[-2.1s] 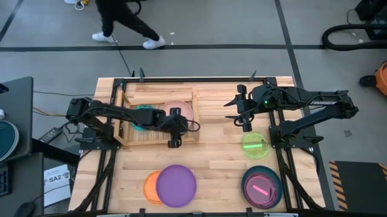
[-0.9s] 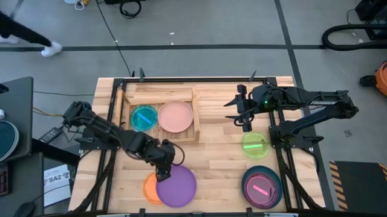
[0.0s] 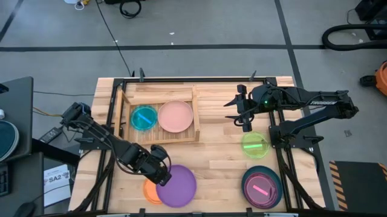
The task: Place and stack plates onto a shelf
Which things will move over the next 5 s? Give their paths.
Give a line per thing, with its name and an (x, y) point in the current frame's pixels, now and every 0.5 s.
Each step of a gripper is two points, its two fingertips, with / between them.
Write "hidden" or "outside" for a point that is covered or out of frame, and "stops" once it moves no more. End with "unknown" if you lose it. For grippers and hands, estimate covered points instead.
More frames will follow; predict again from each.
purple plate: (176, 186) (176, 186) (176, 186) (176, 186) (176, 186) (177, 187) (178, 189) (179, 186) (177, 167) (173, 141) (170, 119)
robot's left gripper: (160, 167)/(166, 173) (158, 167)/(164, 172) (160, 169)/(166, 173) (161, 173)/(166, 177) (163, 175)/(165, 176) (166, 177)/(166, 177) (166, 177)/(167, 177) (166, 174)/(166, 175) (162, 158)/(163, 158) (156, 134)/(157, 134) (154, 115)/(155, 114)

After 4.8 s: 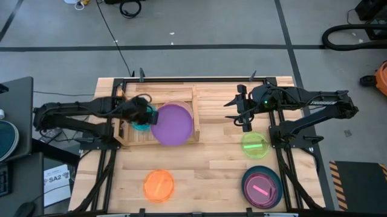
purple plate: (172, 125) (168, 112) (167, 106) (170, 109) (173, 111) (174, 112) (175, 113) (175, 115) stops
robot's left gripper: (155, 121)/(156, 121) (153, 108)/(153, 108) (151, 104)/(152, 104) (158, 107)/(159, 107) (160, 109)/(161, 109) (160, 108)/(161, 108) (160, 107)/(161, 107) (159, 107)/(162, 107) (157, 106)/(163, 107) (161, 111)/(166, 113) (169, 121)/(172, 125)
robot's right gripper: (225, 117)/(224, 107) (225, 117)/(224, 107) (225, 117)/(224, 107) (225, 117)/(224, 107) (225, 117)/(224, 107) (225, 117)/(224, 107) (225, 117)/(224, 107) (225, 117)/(224, 107) (228, 119)/(226, 109) (235, 125)/(234, 116) (242, 129)/(241, 121)

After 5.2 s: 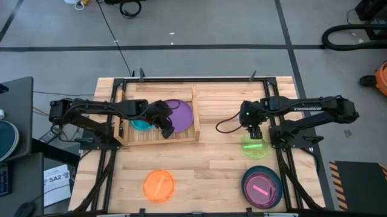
translucent green plate: (255, 145) (255, 145) (255, 145) (255, 145) (252, 146) (252, 146) (245, 139) (238, 121) (225, 95) (212, 77) (204, 73)
robot's left gripper: (172, 124)/(175, 128) (174, 128)/(177, 133) (174, 128)/(177, 133) (174, 128)/(177, 133) (174, 128)/(177, 133) (174, 128)/(177, 133) (174, 128)/(177, 133) (175, 127)/(178, 131) (189, 112)/(191, 117) (184, 83)/(189, 89) (180, 76)/(185, 82)
robot's right gripper: (246, 130)/(245, 123) (246, 132)/(245, 125) (249, 136)/(248, 129) (250, 135)/(249, 131) (249, 133)/(249, 133) (249, 133)/(249, 133) (245, 127)/(245, 127) (242, 108)/(242, 107) (236, 84)/(236, 84) (226, 69)/(226, 69) (219, 68)/(220, 68)

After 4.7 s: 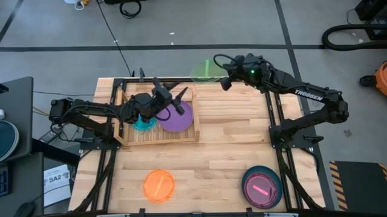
translucent green plate: (207, 71) (202, 74) (201, 74) (199, 74) (198, 73) (198, 73) (198, 73) (198, 75) (198, 77) (199, 84) (194, 94)
robot's left gripper: (182, 81)/(188, 87) (179, 75)/(185, 81) (180, 76)/(186, 82) (179, 75)/(185, 81) (179, 74)/(183, 77) (181, 75)/(181, 76) (181, 75)/(181, 75) (181, 76)/(181, 76) (181, 76)/(181, 76) (182, 79)/(182, 79) (180, 88)/(180, 88)
robot's right gripper: (224, 66)/(224, 66) (218, 68)/(218, 68) (218, 69)/(218, 69) (216, 69)/(216, 69) (216, 69)/(216, 69) (216, 69)/(216, 69) (214, 71)/(215, 70) (212, 74)/(215, 69) (213, 78)/(218, 70) (234, 84)/(239, 76) (241, 89)/(245, 81)

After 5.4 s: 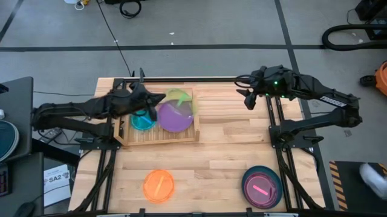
translucent green plate: (181, 103) (160, 110) (145, 114) (144, 116) stops
robot's left gripper: (166, 95)/(166, 95) (149, 102)/(149, 102) (135, 105)/(135, 105) (133, 107)/(133, 107) (131, 109)/(132, 110) (132, 109)/(132, 109) (132, 109)/(132, 109) (129, 106)/(133, 110) (130, 105)/(136, 109) (137, 97)/(143, 101) (154, 101)/(158, 107)
robot's right gripper: (236, 90)/(241, 82) (233, 92)/(237, 84) (231, 93)/(235, 85) stops

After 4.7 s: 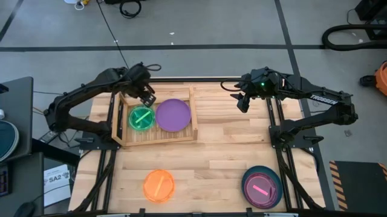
robot's left gripper: (145, 93)/(150, 98) (156, 112)/(160, 118) (157, 137)/(160, 144) (157, 157)/(159, 165) (153, 162)/(155, 169) (155, 168)/(156, 175) (156, 169)/(158, 175) (159, 170)/(160, 176) (158, 171)/(159, 176) stops

